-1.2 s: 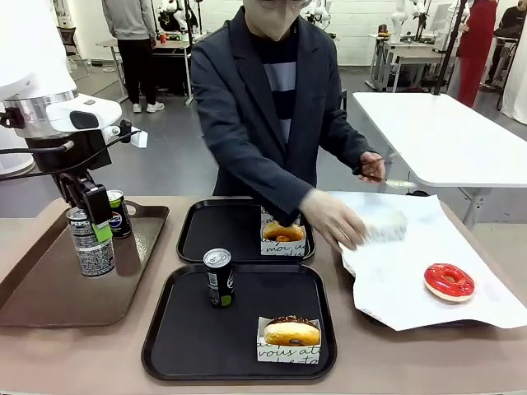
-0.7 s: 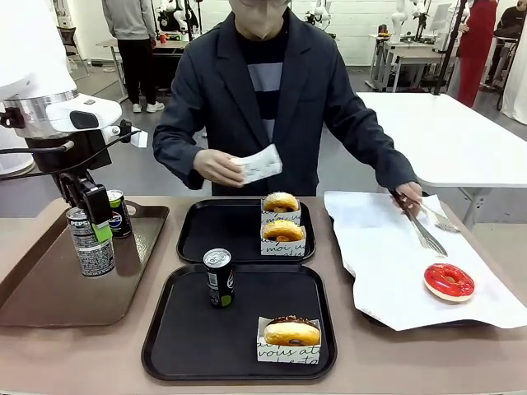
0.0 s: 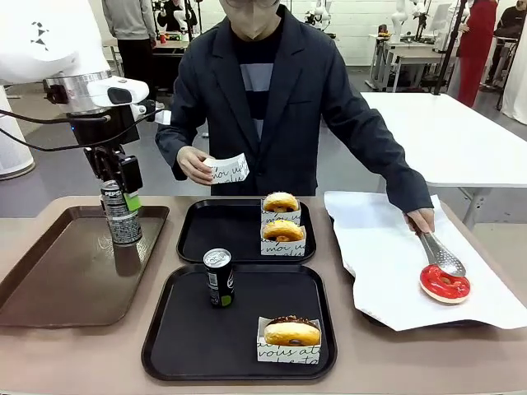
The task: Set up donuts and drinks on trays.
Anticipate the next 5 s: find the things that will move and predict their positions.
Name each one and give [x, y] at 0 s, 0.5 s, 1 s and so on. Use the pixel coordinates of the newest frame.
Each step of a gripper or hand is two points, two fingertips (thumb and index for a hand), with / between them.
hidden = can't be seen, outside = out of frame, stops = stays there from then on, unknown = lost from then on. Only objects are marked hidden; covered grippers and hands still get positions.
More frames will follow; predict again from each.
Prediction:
Pepsi can: [121, 212] [124, 213] [130, 213] [141, 214] [152, 215] [9, 284] [20, 274] [58, 254] [123, 224] [187, 194] [201, 204]
red glazed donut: [445, 283] [340, 193] [275, 143] [268, 154] [262, 165] [284, 247] [282, 279] stops
white paper donut box: [226, 170] [238, 170] [249, 171] [258, 174] [267, 177] [288, 260] [284, 285] stops
metal tongs: [436, 247] [357, 183] [315, 140] [328, 127] [340, 114] [360, 119] [360, 119] [349, 121] [333, 121] [317, 121] [324, 123]
hand on the left: [214, 159]/[213, 172] [224, 159]/[227, 172] [232, 160]/[237, 173] [239, 165]/[244, 175] [246, 169]/[250, 178] [266, 240]/[266, 262] [256, 248]/[250, 270] [227, 171]/[225, 176] outside outside outside
hand on the right: [427, 230]/[414, 230] [367, 178]/[363, 186] [333, 145]/[332, 157] [338, 140]/[333, 152] [344, 136]/[333, 147] [344, 135]/[349, 141] [343, 135]/[348, 142] [330, 140]/[335, 147] [314, 140]/[319, 147] [299, 141]/[303, 147] [305, 142]/[310, 149]
robot's left gripper: [133, 209]/[119, 201] [135, 210]/[121, 203] [150, 202]/[136, 195] [182, 189]/[167, 184] [157, 212]/[147, 210] [4, 277]/[14, 263] [18, 272]/[25, 259] [79, 244]/[78, 230] [170, 193]/[159, 183] [196, 194]/[185, 186] [216, 204]/[205, 195]

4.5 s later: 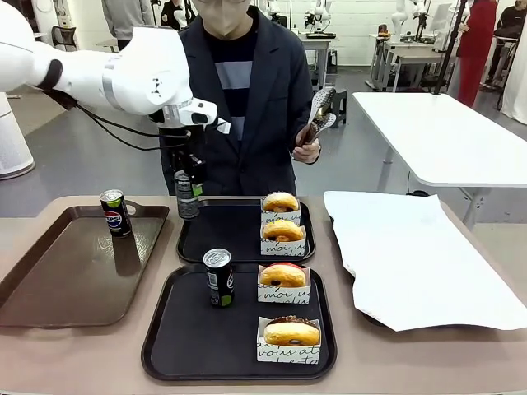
Pepsi can: [187, 194] [201, 204] [206, 210] stops
metal tongs: [317, 121] [324, 123] [329, 127] [333, 134] [334, 136] [333, 136] [333, 135] stops
hand on the right: [299, 141]/[303, 147] [305, 142]/[310, 149] [311, 145]/[315, 153] [317, 148]/[321, 159] stops
robot's left gripper: [196, 194]/[185, 186] [216, 204]/[205, 195] [217, 214]/[201, 201] [217, 206]/[199, 192] [213, 205]/[193, 193] [213, 206]/[191, 195] [212, 206]/[191, 196] [128, 205]/[98, 200] [88, 215]/[54, 211] [96, 206]/[62, 205] [22, 147]/[9, 178]

